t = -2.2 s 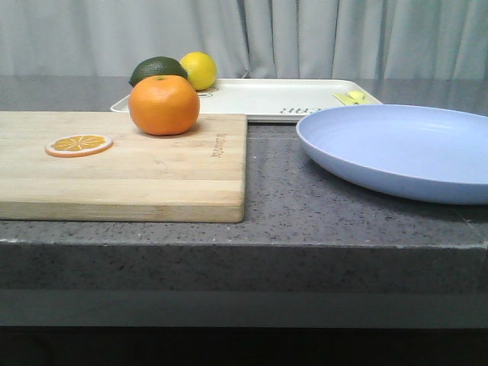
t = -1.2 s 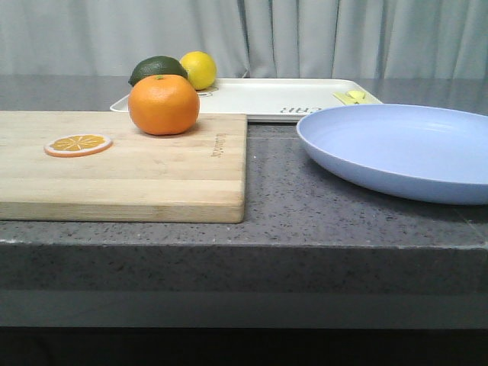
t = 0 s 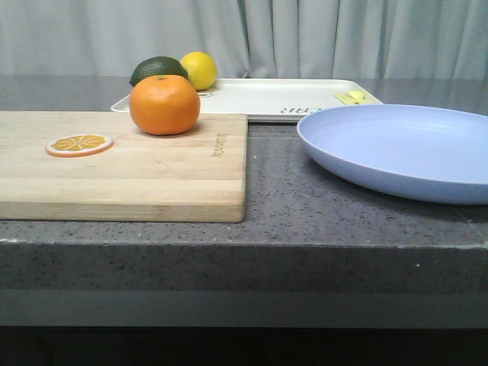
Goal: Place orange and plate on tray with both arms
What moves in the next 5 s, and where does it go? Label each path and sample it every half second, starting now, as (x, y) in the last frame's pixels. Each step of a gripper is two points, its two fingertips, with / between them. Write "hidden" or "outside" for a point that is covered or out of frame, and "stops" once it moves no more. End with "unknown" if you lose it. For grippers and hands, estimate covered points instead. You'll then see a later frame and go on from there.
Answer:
whole orange: (164, 105) (164, 105) (164, 105) (164, 105) (164, 105) (173, 87) (217, 49) (329, 79) (401, 129) stops
left gripper: outside outside outside (74, 30)/(160, 41) (122, 74)/(198, 92) (149, 80)/(221, 101) (191, 49)/(265, 70) (300, 79)/(378, 103) (370, 117)/(453, 144) (366, 69)/(467, 90) outside

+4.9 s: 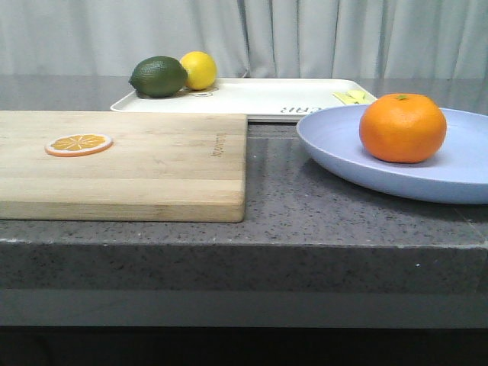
whole orange: (403, 128) (403, 128) (403, 128) (403, 128) (402, 128) (397, 126) (378, 104) (323, 33) (271, 44) (261, 68) (257, 76)
light blue plate: (431, 153) (431, 153) (431, 153) (431, 153) (430, 152) (425, 150) (405, 126) (347, 51) (287, 58) (275, 80) (276, 87)
right gripper: outside outside outside outside outside outside outside (426, 50)/(441, 57) (353, 61)/(364, 67) (334, 80)/(343, 88) (329, 75)/(344, 89)

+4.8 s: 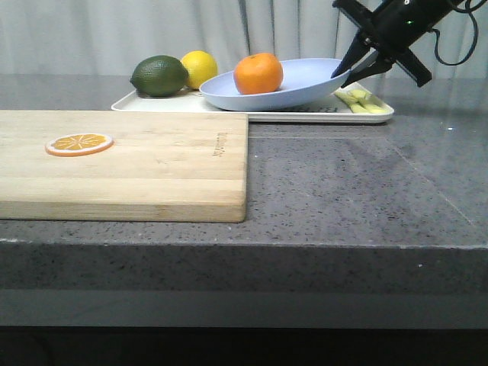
right gripper: (332, 77)/(342, 87) (336, 64)/(360, 81) (380, 29)/(411, 40) outside outside outside outside outside outside outside outside

